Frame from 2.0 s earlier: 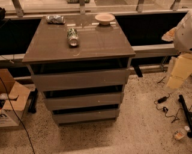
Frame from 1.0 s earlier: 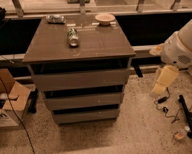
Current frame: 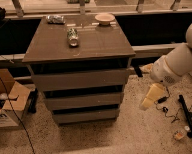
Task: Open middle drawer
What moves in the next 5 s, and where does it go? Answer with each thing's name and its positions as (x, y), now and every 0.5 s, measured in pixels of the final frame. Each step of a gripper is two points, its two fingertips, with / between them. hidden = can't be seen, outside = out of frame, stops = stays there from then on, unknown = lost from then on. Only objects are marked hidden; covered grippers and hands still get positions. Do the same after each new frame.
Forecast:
robot gripper: (140, 68)/(142, 109) (132, 79)/(130, 113) (129, 83)/(123, 114) (127, 84)/(119, 113) (124, 85)/(115, 112) (120, 88)/(111, 113) (116, 91)/(108, 114) (110, 88)/(102, 109) (109, 88)/(100, 108) (107, 88)/(97, 107) (105, 89)/(97, 106)

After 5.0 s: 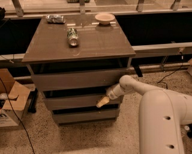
gray wooden drawer: (84, 98) (84, 99) (84, 101) (84, 102) (84, 102) (85, 103) (85, 104) (85, 105) (85, 106) stops
robot gripper: (105, 89)/(97, 106) (104, 92)/(98, 103) (102, 96)/(100, 103) (102, 94)/(98, 106) (105, 90)/(98, 109) (104, 96)/(100, 112) (103, 103)/(101, 111) (103, 105)/(102, 112) (104, 107)/(102, 114) (105, 103)/(102, 118) (107, 101)/(102, 123)

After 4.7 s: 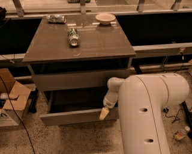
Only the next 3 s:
gray wooden drawer: (85, 106) (85, 107) (85, 108) (85, 110) (85, 112) (85, 112) (85, 113)
robot gripper: (106, 100)/(101, 119) (107, 101)/(102, 124) (107, 107)/(103, 126) (106, 114)/(104, 127) (108, 116)/(104, 130) (110, 115)/(105, 136) (112, 114)/(105, 141)

